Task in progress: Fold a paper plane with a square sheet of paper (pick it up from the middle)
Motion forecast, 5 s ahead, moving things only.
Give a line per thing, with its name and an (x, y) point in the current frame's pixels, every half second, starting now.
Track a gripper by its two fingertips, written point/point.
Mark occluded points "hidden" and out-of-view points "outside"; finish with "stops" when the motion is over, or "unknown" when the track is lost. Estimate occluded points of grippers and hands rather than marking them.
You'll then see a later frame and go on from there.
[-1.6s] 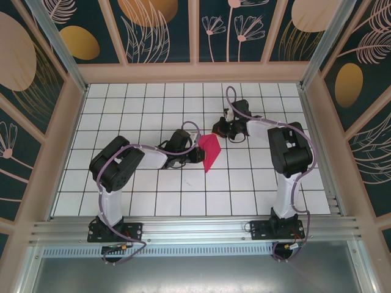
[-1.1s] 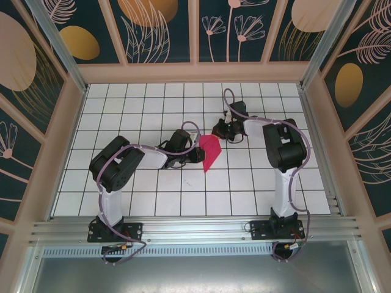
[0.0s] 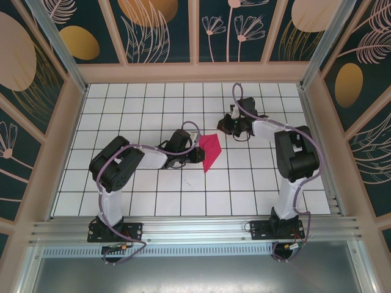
robot's left gripper: (204, 156)/(205, 156) (204, 156)/(205, 156) (196, 156)/(203, 156) (198, 150)/(204, 149) (198, 151)/(201, 150) (198, 151)/(201, 150) (195, 150)/(200, 149) (198, 150)/(202, 149) stops
robot's right gripper: (218, 128)/(218, 128) (208, 147)/(208, 147) (208, 148)/(209, 149) (208, 148)/(209, 149) (208, 147)/(209, 147) (205, 150)/(205, 150) (206, 153)/(206, 153) (206, 153)/(206, 154) (206, 153)/(206, 154) (205, 158)/(206, 158) (205, 161)/(205, 161)

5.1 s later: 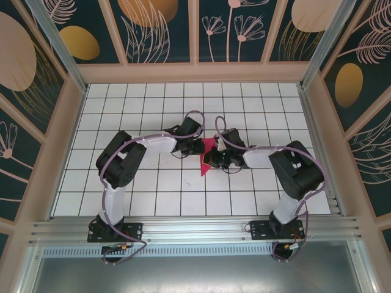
robot's right gripper: (203, 161)/(204, 161) (203, 166)/(204, 166) (200, 166)/(201, 166) (200, 169)/(200, 169) (198, 173)/(199, 173) (204, 163)/(204, 163) (210, 145)/(210, 145) (210, 146)/(211, 146) (211, 141)/(212, 141) (213, 139)/(213, 139) (213, 138)/(215, 139)

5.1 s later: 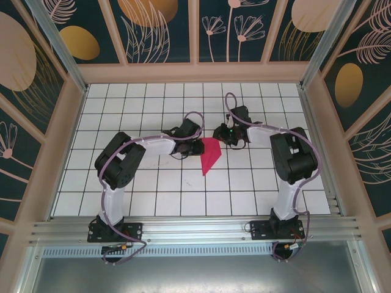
red folded paper: (210, 153) (210, 154) (211, 154) (211, 155) (211, 155) (211, 155) (211, 156) (211, 156) (212, 157) (210, 159) (208, 162)
robot's left gripper: (199, 151)/(202, 151) (199, 152)/(203, 152) (200, 152)/(203, 152) (200, 152)/(204, 153) (196, 164)/(205, 164) (200, 162)/(209, 162) (201, 161)/(207, 161) (203, 162)/(207, 162) (205, 164)/(209, 164) (195, 162)/(203, 162) (162, 155)/(170, 152)
robot's right gripper: (214, 137)/(218, 138) (216, 140)/(223, 143) (215, 143)/(221, 145) (215, 146)/(221, 148) (222, 158)/(229, 162) (218, 155)/(225, 159) (218, 154)/(225, 159) (215, 151)/(221, 155) (211, 152)/(215, 155) (217, 146)/(218, 146) (223, 142)/(224, 142)

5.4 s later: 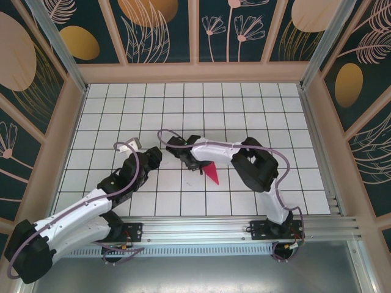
red folded paper: (206, 164) (206, 163) (205, 162) (205, 162) (207, 162) (207, 162) (207, 161) (204, 159) (200, 156) stops
robot's left gripper: (149, 153)/(157, 149) (150, 156)/(158, 152) (168, 163)/(176, 161) (182, 165)/(190, 163) (190, 168)/(199, 164) (195, 166)/(202, 162) (200, 163)/(202, 162) (196, 161)/(196, 161) (192, 159)/(193, 159) stops
robot's right gripper: (201, 162)/(206, 160) (183, 164)/(200, 160) (206, 163)/(207, 163) (214, 165)/(215, 165) (214, 164)/(215, 165) (214, 164)/(215, 165) (214, 164)/(215, 164) (209, 160)/(217, 159) (199, 176)/(207, 167) (199, 174)/(206, 165) (201, 169)/(203, 166)

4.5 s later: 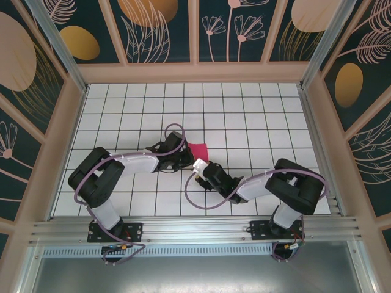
robot's left gripper: (192, 160)/(193, 160) (192, 160)/(193, 160) (185, 157)/(194, 152) (183, 153)/(192, 149) (192, 159)/(199, 155) (200, 156)/(206, 153) stops
robot's right gripper: (200, 174)/(206, 165) (201, 169)/(203, 166) (201, 167)/(201, 167) (203, 165)/(203, 165) (203, 166)/(204, 166) (203, 166)/(204, 166) (203, 167)/(206, 167) (207, 170)/(209, 170) (209, 170)/(210, 170) (211, 170)/(213, 170) (212, 171)/(212, 171)

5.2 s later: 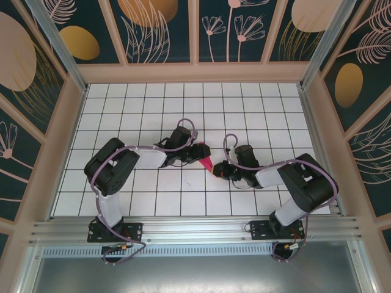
robot's left gripper: (202, 156)/(210, 153) (208, 153)/(215, 151) (208, 156)/(216, 154) (210, 154)/(217, 151) (211, 153)/(218, 151) (211, 153)/(218, 150) (210, 153)/(218, 151) (208, 153)/(216, 150) (202, 147)/(210, 145) (201, 153)/(209, 150) (201, 155)/(209, 153)
robot's right gripper: (212, 171)/(212, 171) (210, 169)/(210, 169) (209, 167)/(212, 169) (210, 162)/(216, 162) (208, 163)/(215, 161) (207, 163)/(213, 159) (206, 163)/(212, 159) (208, 163)/(208, 163) (205, 167)/(205, 167) (204, 167)/(204, 167) (202, 166)/(207, 166)

